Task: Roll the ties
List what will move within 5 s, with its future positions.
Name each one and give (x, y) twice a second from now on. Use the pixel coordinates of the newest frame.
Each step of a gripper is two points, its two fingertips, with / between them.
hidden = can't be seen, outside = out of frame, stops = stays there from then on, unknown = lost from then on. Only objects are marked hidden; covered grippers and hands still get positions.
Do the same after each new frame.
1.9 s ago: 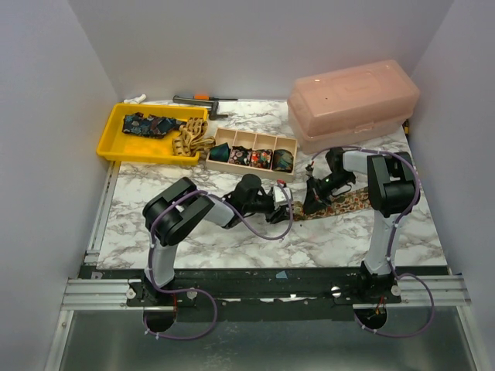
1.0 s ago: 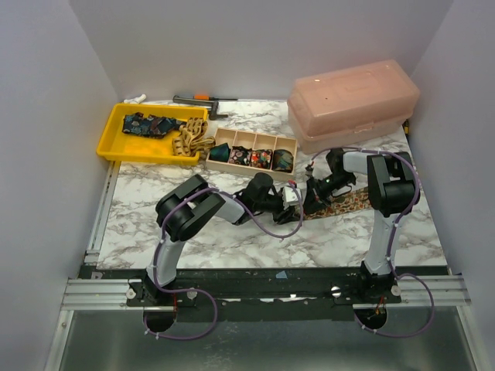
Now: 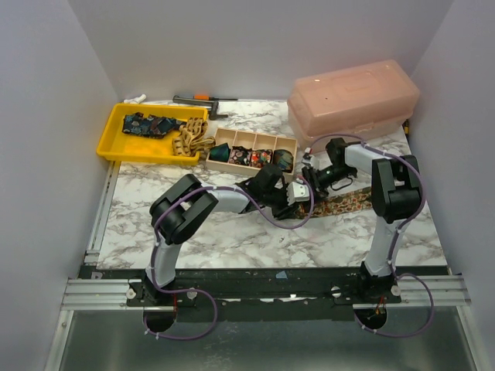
leopard-print tie: (340, 204) (338, 205) (335, 207) (334, 207) (334, 206) (334, 208) (333, 211) (332, 211) (330, 211) (331, 211) (334, 211)
robot's left gripper: (294, 209)/(295, 217) (288, 203)/(291, 222) (278, 199)/(284, 220) (283, 202)/(287, 222) (285, 208)/(287, 215) (282, 208)/(284, 215) (282, 208)/(283, 216) (281, 205)/(284, 219) (275, 202)/(278, 222) (288, 205)/(289, 217) (296, 205)/(296, 215)
robot's right gripper: (296, 203)/(301, 206) (304, 208)/(304, 208) (301, 212)/(302, 212) (291, 214)/(291, 214) (288, 208)/(293, 211) (296, 208)/(300, 212) (291, 208)/(296, 212) (291, 214)/(291, 214) stops

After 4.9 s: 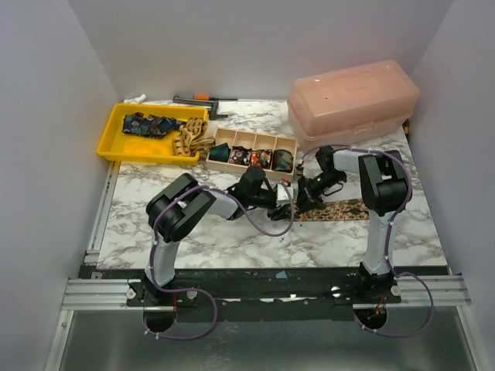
robot's left gripper: (296, 205)/(296, 216) (296, 205)/(296, 215) (296, 206)/(296, 215) (296, 206)/(296, 215) (292, 198)/(295, 218) (285, 197)/(289, 222) (285, 199)/(290, 223) (293, 210)/(294, 217) (292, 209)/(292, 218) (283, 204)/(286, 223) (294, 208)/(295, 220)
robot's right gripper: (294, 215)/(294, 215) (296, 213)/(297, 213) (305, 203)/(311, 206) (299, 207)/(301, 208) (303, 211)/(304, 211) (304, 212)/(304, 212) (295, 217)/(296, 217) (294, 216)/(295, 216) (294, 214)/(295, 215) (297, 217)/(297, 217) (298, 216)/(298, 216)

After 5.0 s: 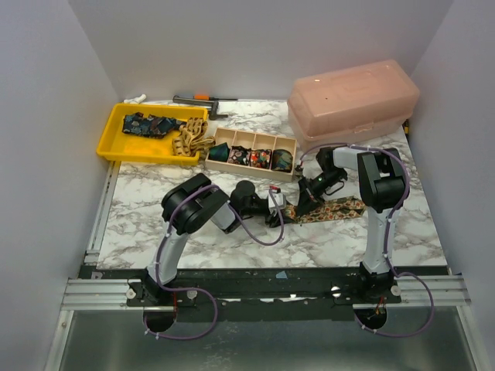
robot's left gripper: (294, 208)/(295, 220) (292, 211)/(292, 219) (292, 210)/(293, 218) (291, 206)/(292, 223) (295, 202)/(298, 220) (298, 207)/(299, 217) (294, 207)/(295, 216) (293, 202)/(296, 220) (303, 198)/(304, 219) (306, 207)/(307, 216) (297, 208)/(298, 217)
robot's right gripper: (298, 216)/(298, 216) (303, 209)/(308, 211) (293, 206)/(300, 209) (299, 211)/(299, 211) (304, 213)/(304, 213) (305, 209)/(311, 210) (300, 202)/(306, 205) (304, 210)/(304, 210) (310, 213)/(310, 213) (309, 213)/(311, 213) (299, 202)/(307, 204)

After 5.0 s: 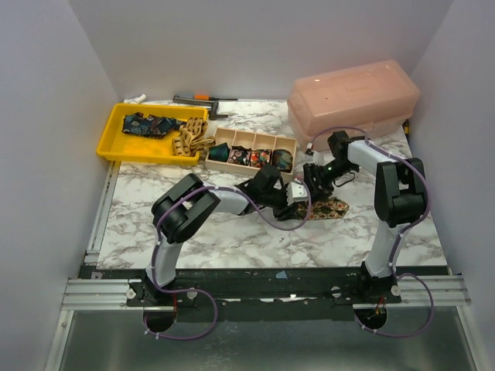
robot's left gripper: (297, 208)/(298, 217) (296, 206)/(298, 218) (301, 200)/(303, 218) (307, 206)/(308, 216) (300, 206)/(301, 214) (299, 206)/(300, 214) (299, 203)/(300, 214) (306, 203)/(307, 217) (304, 205)/(305, 216) (299, 207)/(301, 216) (302, 202)/(304, 217)
robot's right gripper: (299, 202)/(307, 204) (301, 208)/(301, 208) (308, 211)/(308, 211) (312, 211)/(312, 211) (310, 199)/(317, 201) (307, 207)/(310, 209) (308, 208)/(308, 208) (312, 213)/(312, 213) (312, 212)/(317, 213) (304, 206)/(308, 207) (309, 209)/(310, 209)

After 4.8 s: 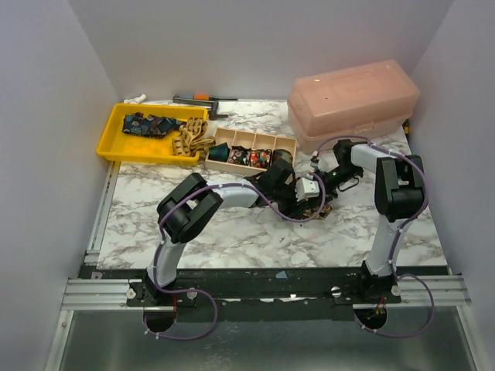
leopard-print tie: (316, 210) (316, 210) (311, 211) (307, 211) stops
robot's right gripper: (308, 208)/(308, 208) (311, 209)/(311, 210) (307, 207)/(313, 209) (297, 204)/(304, 207) (301, 209)/(301, 209) (303, 210)/(303, 210) (305, 204)/(313, 207) (305, 209)/(306, 210) (309, 211)/(309, 212) (309, 204)/(323, 209) (307, 203)/(316, 211)

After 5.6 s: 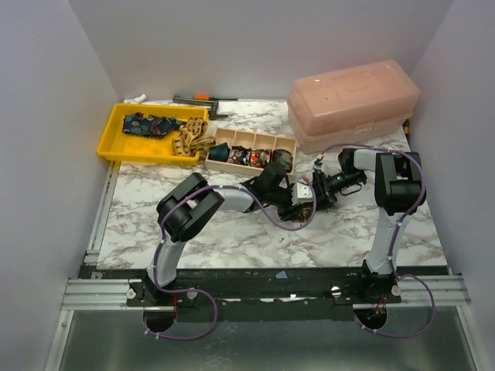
leopard-print tie: (303, 212) (299, 212) (300, 210) (300, 211) (300, 212) (297, 206) (294, 179) (292, 134) (284, 135) (286, 143) (285, 145)
robot's left gripper: (301, 207)/(301, 218) (287, 203)/(290, 227) (296, 199)/(299, 224) (297, 200)/(299, 224) (296, 210)/(297, 221) (295, 208)/(297, 220) (270, 186)/(278, 213) (245, 198)/(255, 221) (238, 198)/(250, 221) (234, 197)/(247, 220) (231, 197)/(245, 219)
robot's right gripper: (303, 206)/(308, 211) (305, 209)/(305, 209) (305, 207)/(305, 207) (304, 210)/(305, 210) (303, 211)/(303, 211) (300, 209)/(300, 209) (299, 181)/(299, 181) (300, 128)/(300, 128) (286, 136)/(287, 135) (291, 142)/(292, 141) (288, 147)/(288, 146)

